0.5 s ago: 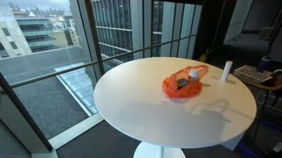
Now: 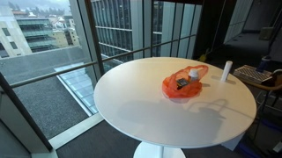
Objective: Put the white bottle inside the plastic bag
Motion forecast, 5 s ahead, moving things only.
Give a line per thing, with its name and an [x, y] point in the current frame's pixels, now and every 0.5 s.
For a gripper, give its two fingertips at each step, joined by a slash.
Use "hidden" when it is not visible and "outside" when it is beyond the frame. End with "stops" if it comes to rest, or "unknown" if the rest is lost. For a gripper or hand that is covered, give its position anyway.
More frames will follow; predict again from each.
gripper: outside [277, 40]/[267, 46] [261, 42]/[247, 47] [256, 42]/[240, 47] [252, 43]/[236, 47] [249, 50]/[231, 52] [245, 56]/[227, 57] [237, 58]/[221, 58] [236, 62]/[220, 63] [231, 65]/[221, 65] [227, 61]/[221, 62]

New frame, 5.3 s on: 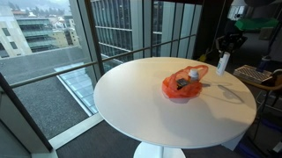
white bottle: [223, 64] [220, 58] [217, 54] [209, 57] [197, 62] [190, 67] [186, 71] [184, 73] stops
gripper: [228, 57]/[221, 57] [225, 48]/[218, 49] [222, 46]/[216, 47] [215, 49]/[209, 50] [201, 55]/[195, 55] [193, 59]/[187, 59] [190, 63]/[184, 63] [189, 64]/[183, 65] [193, 63]/[180, 63] [196, 59]/[181, 60] [205, 53]/[191, 55]

